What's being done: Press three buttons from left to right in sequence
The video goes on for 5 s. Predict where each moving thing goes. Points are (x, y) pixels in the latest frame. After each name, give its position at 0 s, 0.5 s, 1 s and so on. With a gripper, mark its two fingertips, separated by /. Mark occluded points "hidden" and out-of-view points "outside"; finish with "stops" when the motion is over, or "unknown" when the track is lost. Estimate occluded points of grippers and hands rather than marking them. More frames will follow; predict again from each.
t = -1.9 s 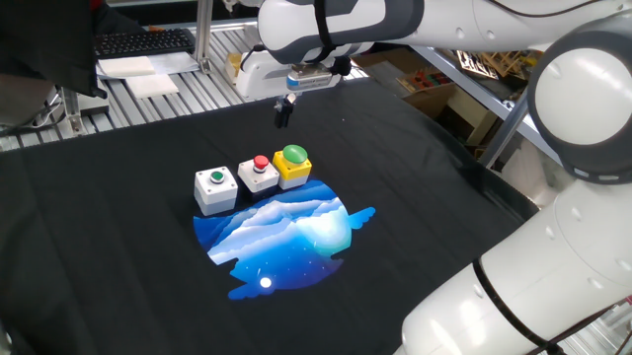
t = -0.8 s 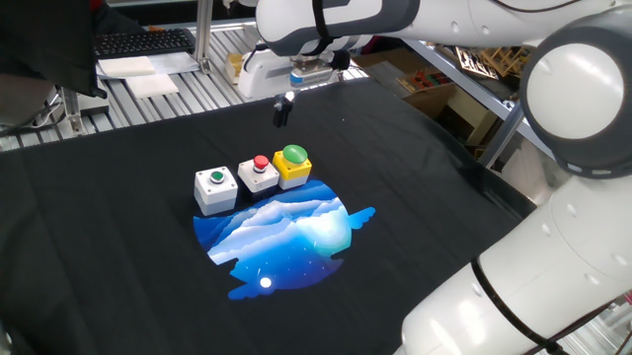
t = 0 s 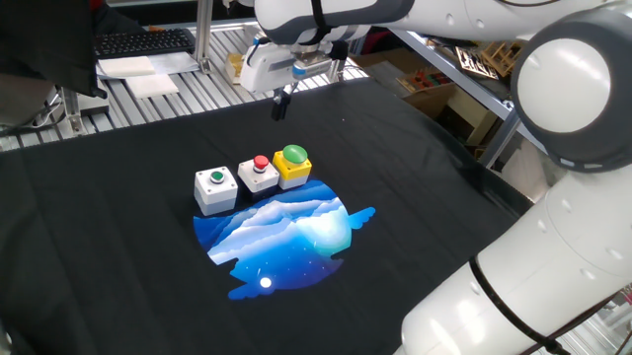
robot gripper: (275, 119)/(281, 118) (275, 118)/(281, 117) (278, 118)/(284, 117) (284, 121)/(289, 120) (292, 126)/(297, 125) (300, 130)/(305, 129) (300, 131)/(305, 130) (296, 131)/(301, 130) (295, 131)/(300, 130) (299, 127)/(304, 126) (301, 126)/(306, 125)

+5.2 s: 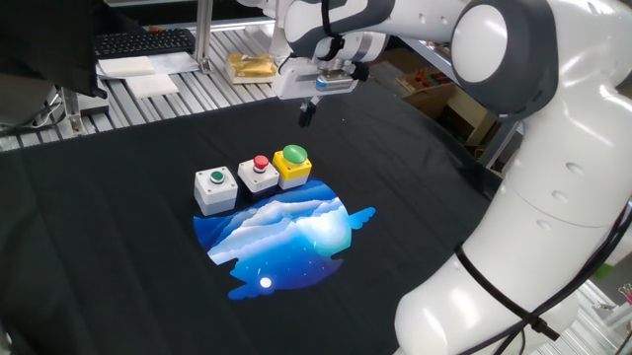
robot gripper: (301, 126)/(307, 125) (302, 125)/(307, 124) (300, 125)/(305, 124) (297, 124)/(303, 123) (296, 124)/(302, 123) (297, 126)/(302, 125) (294, 136)/(300, 135) (292, 147)/(298, 146) stops

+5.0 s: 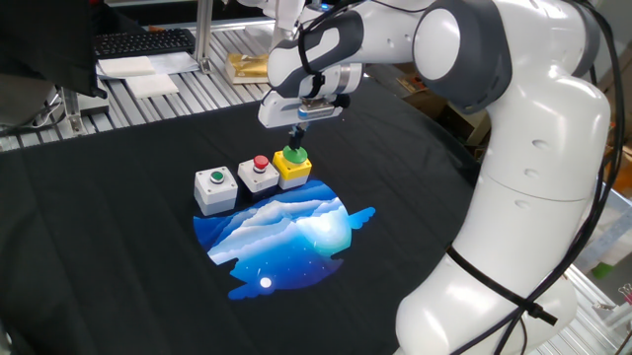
robot gripper: (292, 150)/(297, 149) (293, 150)/(298, 149) (293, 151)/(298, 150) (292, 151)/(297, 150) (291, 152)/(297, 151) (294, 140)/(299, 139) (292, 132)/(298, 131) (283, 140)/(289, 139) (275, 148)/(280, 147) (269, 150)/(275, 149) (265, 152)/(271, 151)

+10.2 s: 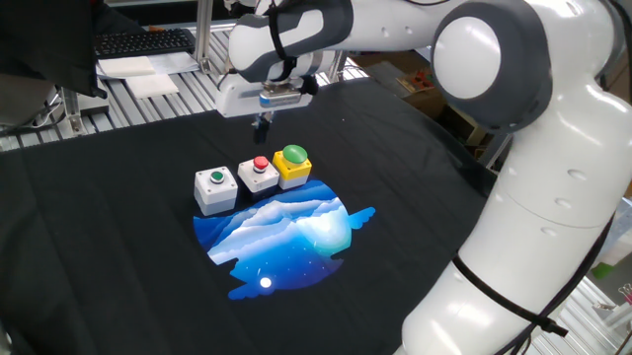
robot gripper: (257, 143)/(263, 142) (247, 147)/(255, 146) (237, 151)/(247, 149) (227, 155)/(239, 153) (217, 159)/(231, 157) (209, 163)/(225, 160) (199, 165)/(236, 158) (195, 165)/(240, 157) (183, 170)/(229, 165) (177, 171)/(223, 165) (175, 169)/(221, 163)

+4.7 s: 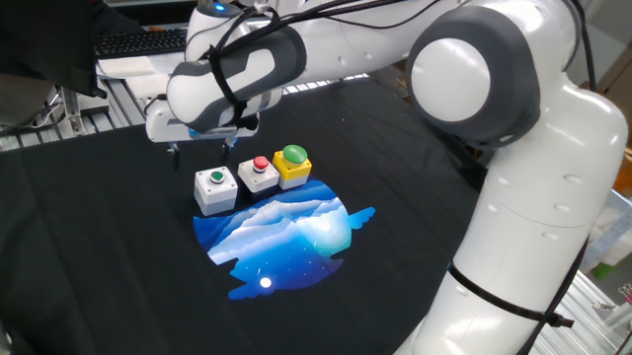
robot gripper: (176, 171)/(222, 164) (174, 169)/(220, 162) (172, 174)/(219, 167) (172, 176)/(218, 170) (172, 178)/(218, 172) (173, 179)/(218, 174) stops

